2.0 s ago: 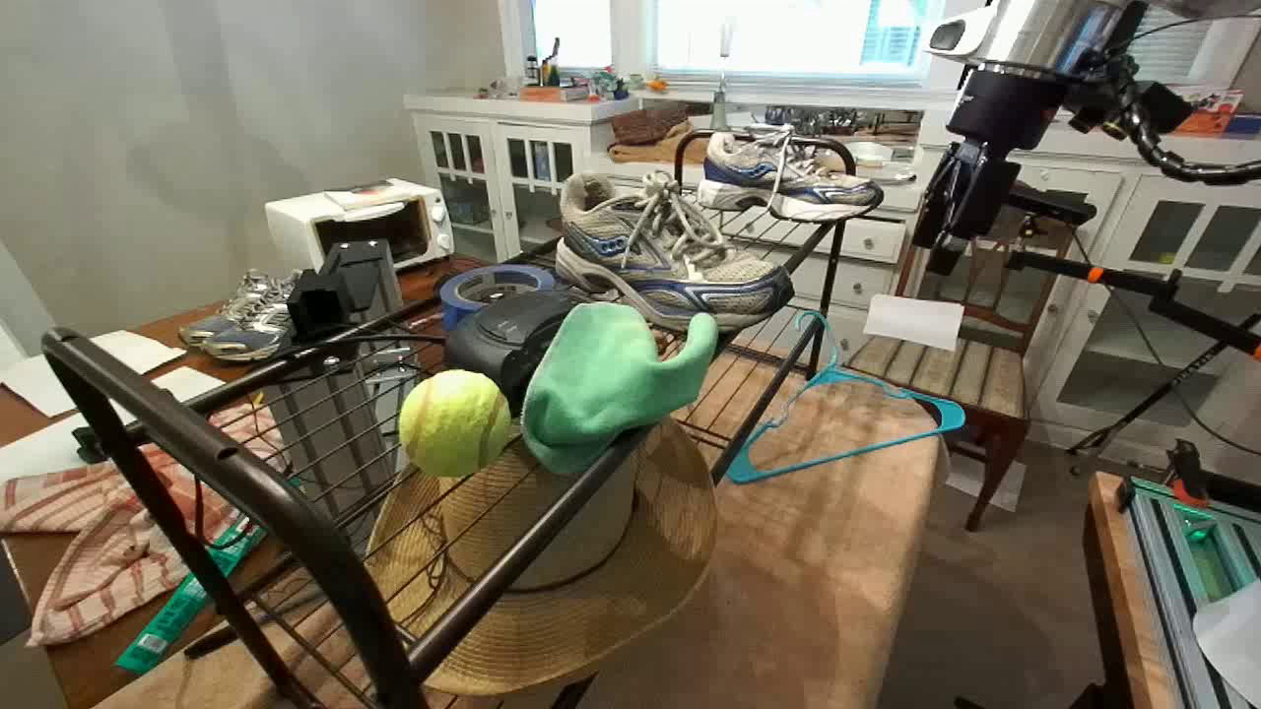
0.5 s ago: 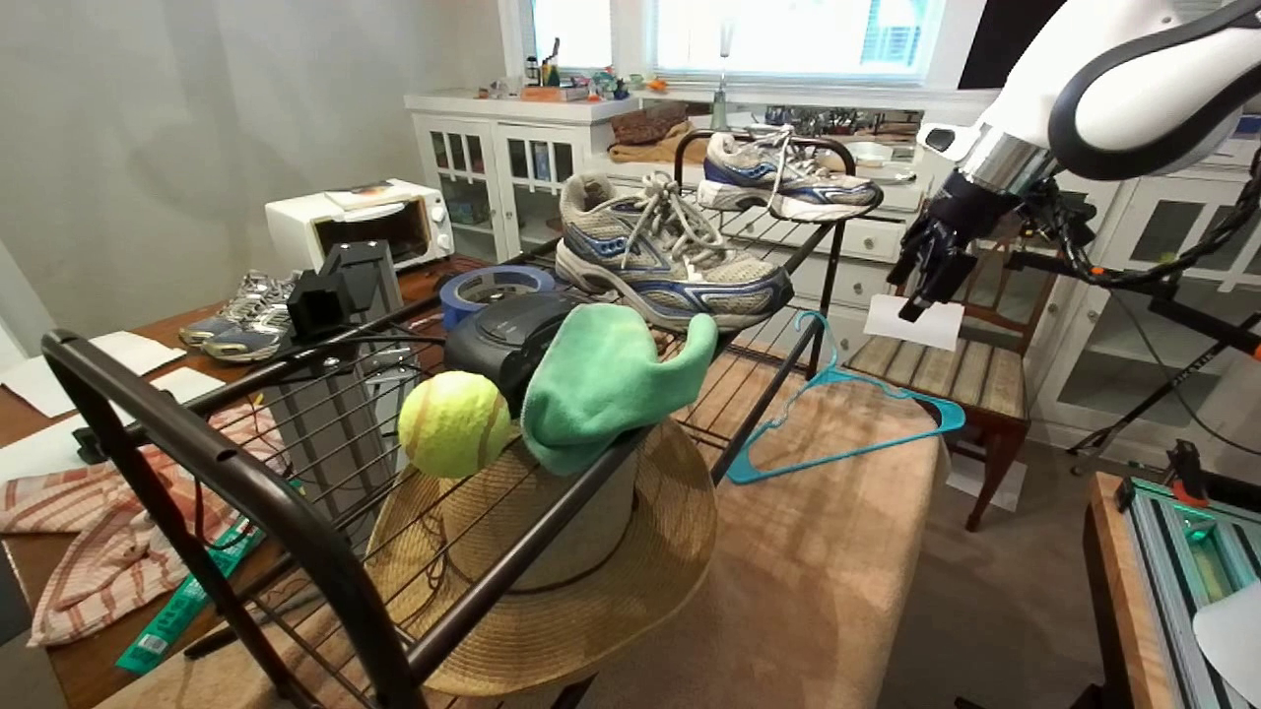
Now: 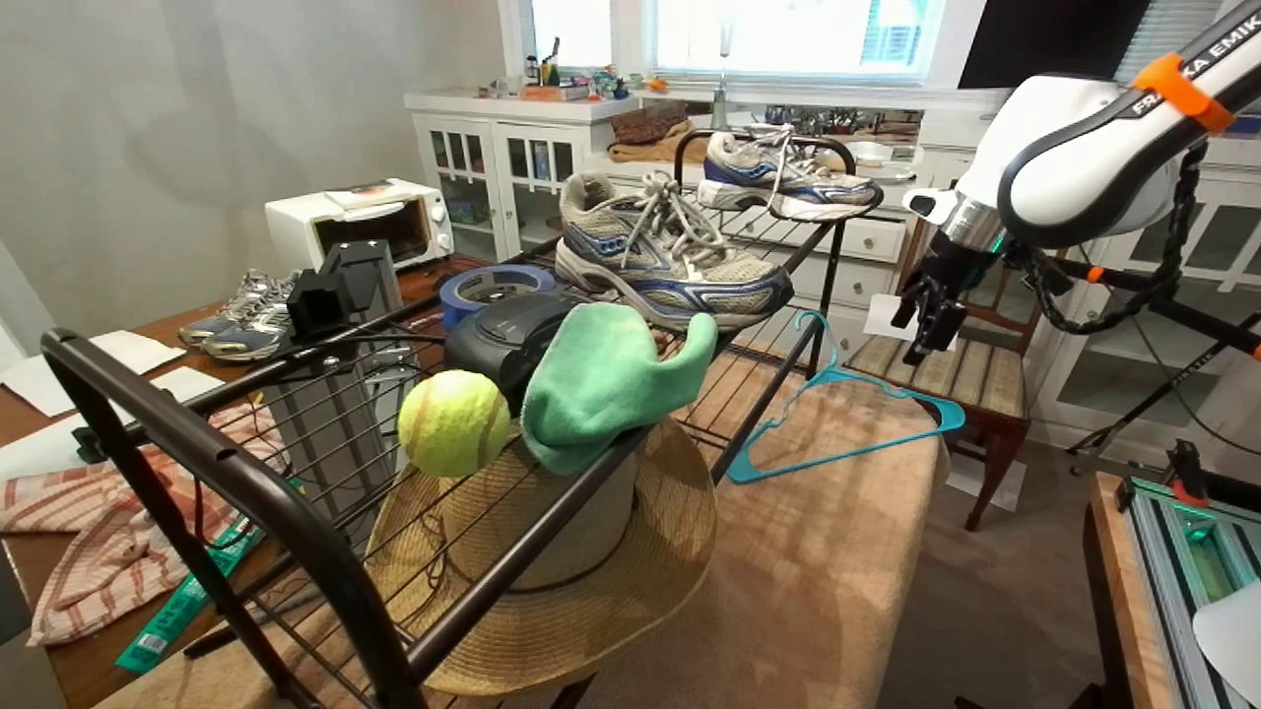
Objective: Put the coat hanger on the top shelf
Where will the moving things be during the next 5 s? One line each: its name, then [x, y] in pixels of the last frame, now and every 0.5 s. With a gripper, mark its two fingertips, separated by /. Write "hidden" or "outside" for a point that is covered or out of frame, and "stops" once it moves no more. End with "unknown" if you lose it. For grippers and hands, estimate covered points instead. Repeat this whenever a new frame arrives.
blue coat hanger: [843, 412] [843, 412] [843, 412] [843, 412] [843, 412] [843, 412] [844, 411] [846, 406] [852, 397] [859, 387] [869, 373]
gripper: [896, 328]/[909, 363] [896, 337]/[907, 372] [891, 335]/[903, 370] [880, 339]/[897, 376] [875, 348]/[892, 385] [860, 355]/[875, 392] [847, 379]/[855, 400] [849, 390]/[850, 392] [859, 385]/[859, 386] [862, 369]/[863, 370] [878, 364]/[878, 365]

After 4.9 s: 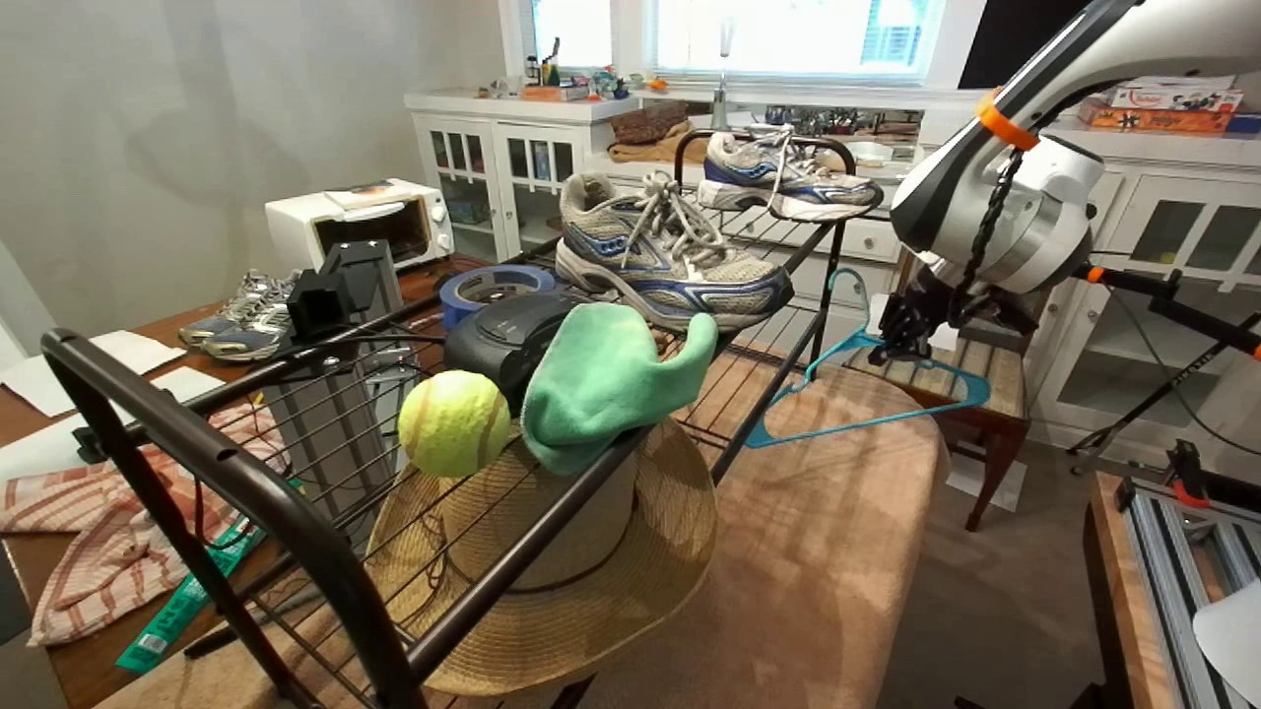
blue coat hanger: [865, 374] [881, 369] [895, 367] [903, 365] [917, 340] [951, 297] [980, 243] [988, 200] [1013, 178] [1036, 156] [1056, 108]
gripper: [871, 363]/[872, 364] [893, 363]/[894, 364] [904, 356]/[904, 358] [905, 353]/[906, 354] [909, 320]/[910, 321] [929, 285]/[931, 287] [972, 225]/[974, 227] [979, 188]/[981, 189] [994, 162]/[996, 163] [1017, 144]/[1020, 144] [1043, 97]/[1046, 97]

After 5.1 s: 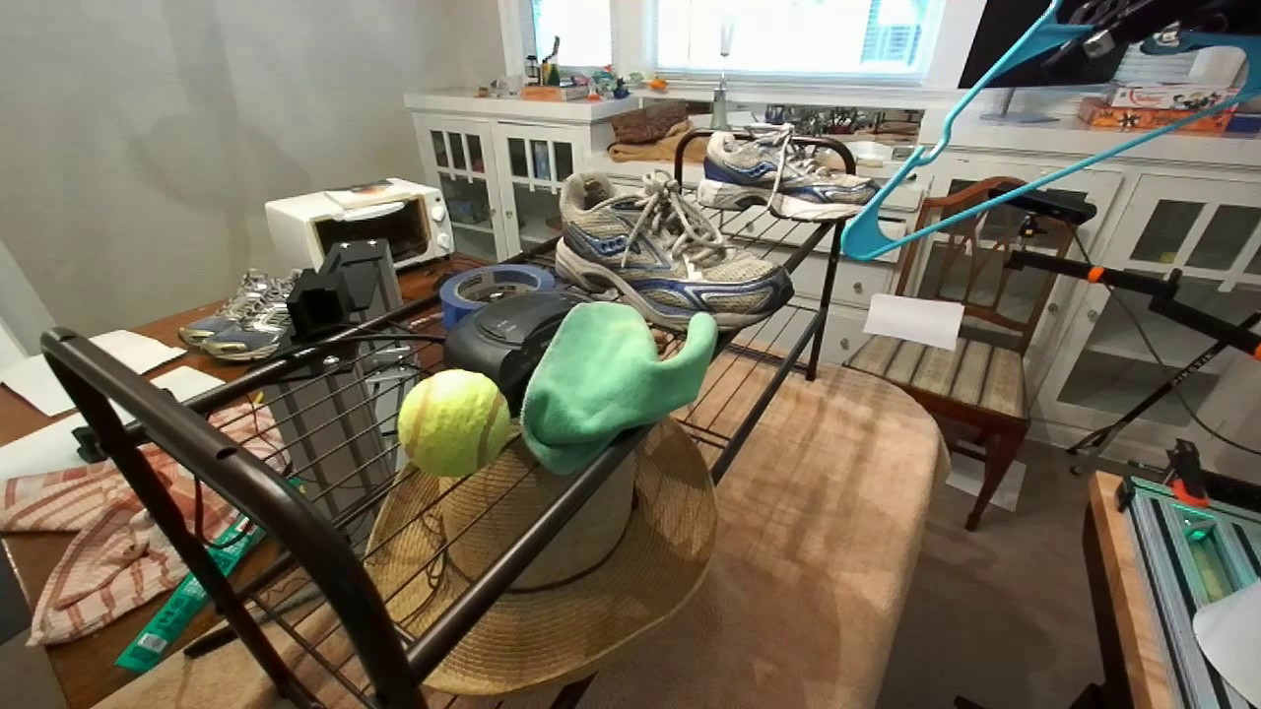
blue coat hanger: [1060, 93] [1012, 57] [938, 87] [863, 120] [796, 151] [780, 162] [764, 173] [760, 188] [764, 205] [770, 223] [772, 228]
gripper: [1047, 82]/[1050, 81] [988, 37]/[990, 36] [873, 55]/[872, 54] [793, 103]/[792, 104] [785, 138]/[784, 139] [770, 135]/[768, 138] [767, 126]/[753, 152] [776, 107]/[749, 168] [776, 95]/[748, 158] [782, 161]/[774, 215] [856, 145]/[860, 192]

